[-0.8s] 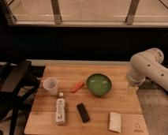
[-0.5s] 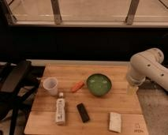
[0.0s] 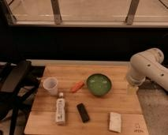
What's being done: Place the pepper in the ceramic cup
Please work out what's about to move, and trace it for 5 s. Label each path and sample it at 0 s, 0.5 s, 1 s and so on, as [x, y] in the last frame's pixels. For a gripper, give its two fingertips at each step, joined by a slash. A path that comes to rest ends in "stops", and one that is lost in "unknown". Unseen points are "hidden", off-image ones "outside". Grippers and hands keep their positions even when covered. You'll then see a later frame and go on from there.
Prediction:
robot's right gripper: [129, 95]/[125, 80] [129, 95]/[125, 80] [129, 95]/[125, 80] [129, 95]/[125, 80] [128, 95]/[123, 79] [115, 93]/[110, 78] [105, 91]/[99, 77] [98, 89]/[92, 76] [90, 89]/[85, 76] [86, 89]/[81, 77] [83, 89]/[78, 77]

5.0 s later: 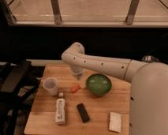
robot's right gripper: [83, 89]/[78, 77] [81, 90]/[77, 78] [80, 90]/[75, 79] [79, 90]/[75, 81] [79, 90]/[72, 77] [78, 90]/[71, 76] [77, 91]/[70, 78] [77, 93]/[70, 79] [76, 93]/[69, 80] stops

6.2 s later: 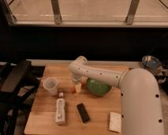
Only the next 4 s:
orange-red pepper: [78, 87] [78, 86] [77, 86] [77, 86] [77, 85] [77, 85] stops
robot's right gripper: [77, 92]/[71, 79] [79, 91]/[74, 78] [79, 92]/[73, 79] [78, 92]/[73, 80] [78, 92]/[73, 79] [77, 89]/[74, 83] [75, 86]/[75, 85] [76, 88]/[74, 83] [75, 84]/[74, 82]

